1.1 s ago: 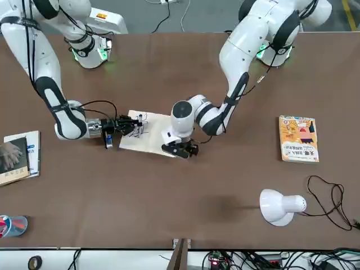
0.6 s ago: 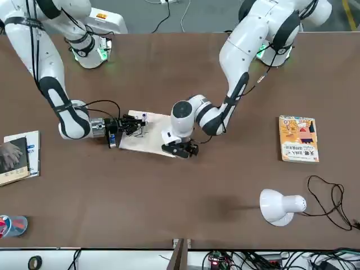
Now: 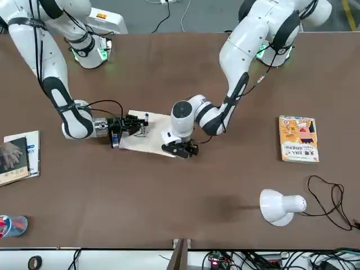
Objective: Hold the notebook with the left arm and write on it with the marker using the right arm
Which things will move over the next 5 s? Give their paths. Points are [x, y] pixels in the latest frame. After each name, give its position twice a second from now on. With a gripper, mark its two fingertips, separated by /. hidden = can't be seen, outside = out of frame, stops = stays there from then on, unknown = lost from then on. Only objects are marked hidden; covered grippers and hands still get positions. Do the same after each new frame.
blue and white marker: [146, 125] [146, 125] [142, 125] [128, 122] [108, 122] [85, 124] [72, 130] [65, 139] [57, 149] [61, 150] [65, 150]
left gripper: [148, 124]/[148, 121] [148, 125]/[148, 122] [144, 125]/[144, 122] [130, 122]/[130, 119] [110, 120]/[110, 117] [88, 120]/[88, 118] [74, 127]/[75, 125] [65, 137]/[68, 136] [56, 147]/[60, 147] [58, 148]/[63, 149] [62, 148]/[67, 149]
right gripper: [173, 146]/[177, 147] [173, 146]/[177, 147] [173, 146]/[177, 147] [173, 146]/[177, 147] [172, 146]/[176, 147] [172, 147]/[176, 148] [178, 147]/[181, 148] [186, 147]/[190, 148] [194, 147]/[198, 148] [204, 147]/[208, 148] [220, 148]/[224, 148]

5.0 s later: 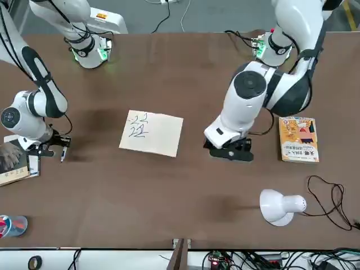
left gripper: [62, 148]/[67, 149] [64, 149]/[69, 150] [62, 150]/[70, 151] [58, 150]/[70, 152] [40, 147]/[55, 148] outside outside outside outside outside outside
right gripper: [220, 148]/[224, 148] [243, 148]/[247, 149] [267, 145]/[271, 146] [290, 141]/[294, 142] [310, 132]/[314, 133] [325, 126]/[329, 127] [336, 123]/[340, 124] [351, 119]/[355, 120] outside outside outside

